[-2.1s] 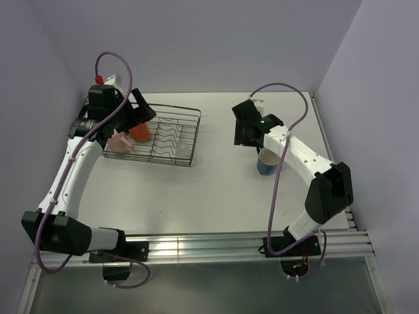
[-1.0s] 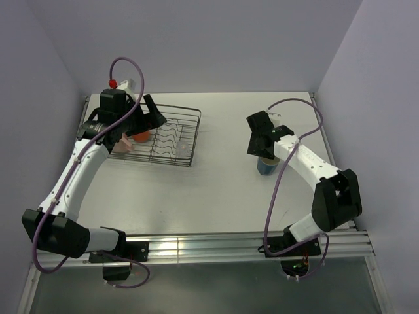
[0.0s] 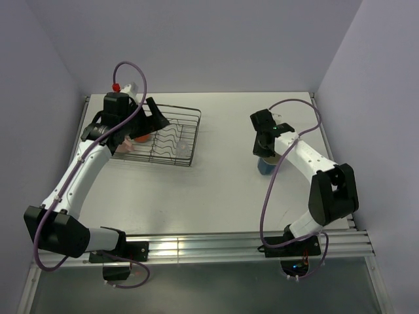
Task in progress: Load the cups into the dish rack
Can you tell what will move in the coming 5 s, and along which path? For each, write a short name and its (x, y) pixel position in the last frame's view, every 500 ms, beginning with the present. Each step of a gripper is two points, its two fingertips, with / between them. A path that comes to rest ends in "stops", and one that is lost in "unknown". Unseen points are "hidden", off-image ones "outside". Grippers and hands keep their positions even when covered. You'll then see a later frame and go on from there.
blue mug: (269, 162) (244, 104) (208, 85) (197, 89) (194, 88) (193, 89) (193, 92) (187, 92) (172, 94) (153, 100) (142, 110)
robot's left gripper: (149, 129)/(168, 122) (159, 119)/(177, 113) (177, 97)/(185, 92) (185, 90)/(189, 90) (189, 91)/(190, 92) (187, 92)/(191, 93) (184, 96)/(191, 95) (178, 96)/(187, 95) (166, 97)/(176, 93) (139, 103)/(156, 97) (126, 112)/(146, 108)
robot's right gripper: (262, 155)/(262, 155) (241, 92)/(241, 92) (208, 79)/(208, 79) (202, 78)/(202, 78) (201, 79)/(201, 79) (200, 80)/(200, 80) (199, 81)/(200, 84) (199, 80)/(200, 86) (201, 82)/(204, 88) (215, 88)/(222, 93) (223, 102)/(231, 105)

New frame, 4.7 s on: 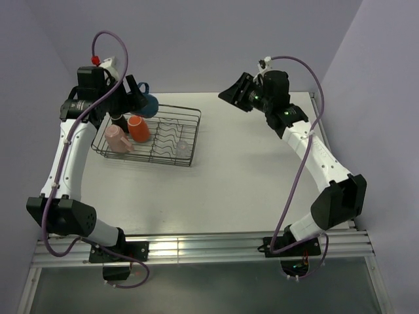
blue mug: (145, 105) (140, 114) (139, 125) (138, 129) (138, 130) (140, 127) (142, 128) (144, 131) (144, 134) (143, 137) (143, 140)
robot's left gripper: (129, 107)/(148, 102) (125, 113)/(144, 110) (126, 122)/(146, 120) (125, 127)/(145, 127) (126, 126)/(146, 127) (126, 123)/(147, 125) (130, 123)/(150, 126) (133, 127)/(152, 131) (132, 130)/(152, 133) (132, 132)/(151, 136) (133, 137)/(152, 140)
robot's right gripper: (219, 95)/(227, 99) (226, 110)/(234, 113) (230, 118)/(238, 121) (231, 123)/(238, 126) (230, 123)/(238, 125) stops

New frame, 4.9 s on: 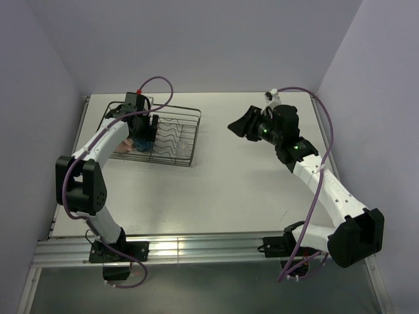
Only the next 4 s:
robot's left gripper: (133, 136)/(151, 139) (133, 138)/(152, 141) (133, 139)/(152, 140) (132, 141)/(151, 142) (132, 141)/(151, 142) (130, 140)/(150, 140) (128, 136)/(149, 135) (124, 125)/(148, 122) (131, 122)/(154, 120)
robot's right gripper: (229, 126)/(236, 128) (228, 126)/(236, 129) (228, 127)/(235, 129) (228, 127)/(235, 129) (228, 127)/(235, 129) (228, 127)/(235, 129) (228, 127)/(235, 129) (228, 127)/(236, 129) (231, 124)/(248, 127)

